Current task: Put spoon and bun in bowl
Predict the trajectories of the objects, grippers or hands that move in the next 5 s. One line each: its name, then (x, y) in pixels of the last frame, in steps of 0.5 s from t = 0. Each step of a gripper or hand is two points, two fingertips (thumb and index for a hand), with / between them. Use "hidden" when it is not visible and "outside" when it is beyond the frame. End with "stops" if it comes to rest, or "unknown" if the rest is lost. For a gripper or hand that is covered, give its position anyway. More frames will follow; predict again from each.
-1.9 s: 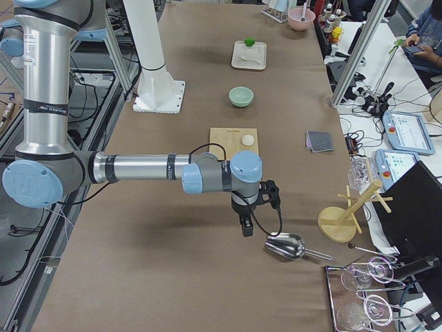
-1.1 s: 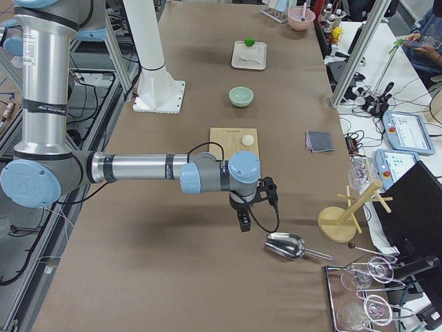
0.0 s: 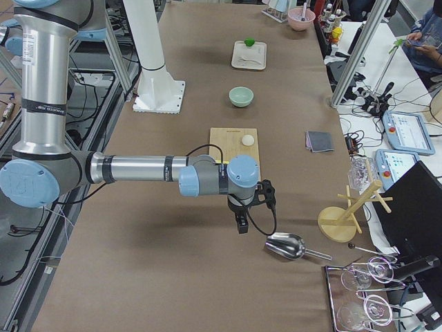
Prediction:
hand on the left: (417, 37)/(408, 40) (417, 37)/(408, 40) (417, 37)/(408, 40) (417, 38)/(407, 40) (417, 38)/(407, 41) (416, 37)/(406, 40) (414, 37)/(405, 40) (414, 37)/(406, 40) (415, 34)/(411, 36) (416, 32)/(416, 31) (414, 35)/(406, 39)
robot's left gripper: outside/(240, 1) outside/(241, 1) outside/(245, 0) (249, 4)/(248, 7) (254, 24)/(251, 28) (256, 43)/(253, 47) (254, 53)/(250, 57) (252, 56)/(248, 60) (252, 59)/(250, 62) (252, 60)/(251, 61) (254, 65)/(253, 65)
robot's right gripper: (236, 204)/(241, 228) (234, 202)/(239, 224) (238, 194)/(245, 216) (243, 165)/(247, 184) (243, 135)/(247, 151) (239, 126)/(243, 140) stops

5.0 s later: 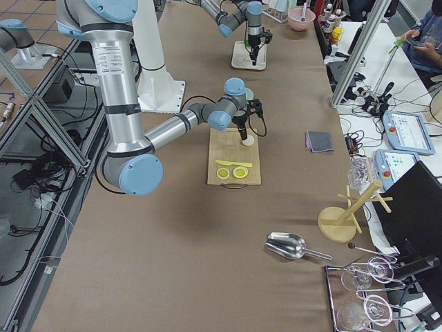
white bun: (248, 140) (248, 140) (248, 140) (248, 140) (248, 140) (249, 134) (251, 127) (246, 117) (241, 107) (237, 98) hidden
white spoon: (250, 59) (248, 75) (246, 87) (248, 91) (250, 95) hidden hidden hidden hidden (250, 95) hidden
robot's left gripper: (254, 65)/(253, 65) (247, 80)/(246, 81) (244, 90)/(244, 90) (244, 92)/(244, 93) (247, 86)/(246, 93) (250, 83)/(248, 89) (250, 69)/(249, 74) (255, 46)/(252, 50) (260, 38)/(257, 42) (261, 38)/(258, 43) (262, 35)/(259, 39)
robot's right gripper: (240, 126)/(244, 139) (241, 131)/(245, 141) (243, 132)/(246, 142) (245, 132)/(249, 141) (246, 134)/(249, 141) (246, 137)/(246, 137) (249, 126)/(249, 127) (245, 99)/(245, 100) (235, 88)/(235, 88) (235, 84)/(234, 91) (242, 93)/(242, 106)

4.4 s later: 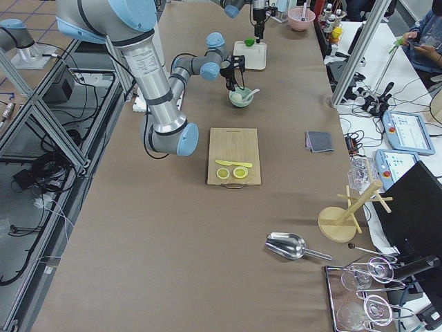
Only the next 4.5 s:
hand on the left: (412, 37)/(406, 44) (415, 38)/(407, 43) (417, 39)/(409, 42) (416, 41)/(411, 45) (414, 42)/(413, 48) (414, 41)/(412, 46) (415, 40)/(411, 45) (413, 41)/(408, 45) (409, 42)/(404, 47) (403, 40)/(396, 45)
hand on the right: (421, 45)/(414, 48) (421, 46)/(414, 48) (421, 46)/(414, 49) (422, 47)/(415, 49) (421, 48)/(416, 51) (420, 51)/(414, 55) (418, 54)/(412, 60) (416, 56)/(410, 61) (415, 58)/(409, 61) (416, 63)/(412, 65)
robot's left gripper: (261, 38)/(258, 43) (262, 36)/(259, 40) (262, 20)/(258, 26) (250, 9)/(246, 13) (243, 4)/(241, 8) (242, 0)/(240, 4) outside/(242, 1) stops
robot's right gripper: (234, 85)/(234, 91) (241, 90)/(241, 103) (250, 121)/(253, 136) (239, 151)/(244, 169) (230, 179)/(237, 200) (226, 198)/(232, 220) (233, 205)/(239, 227) (236, 204)/(242, 227) stops

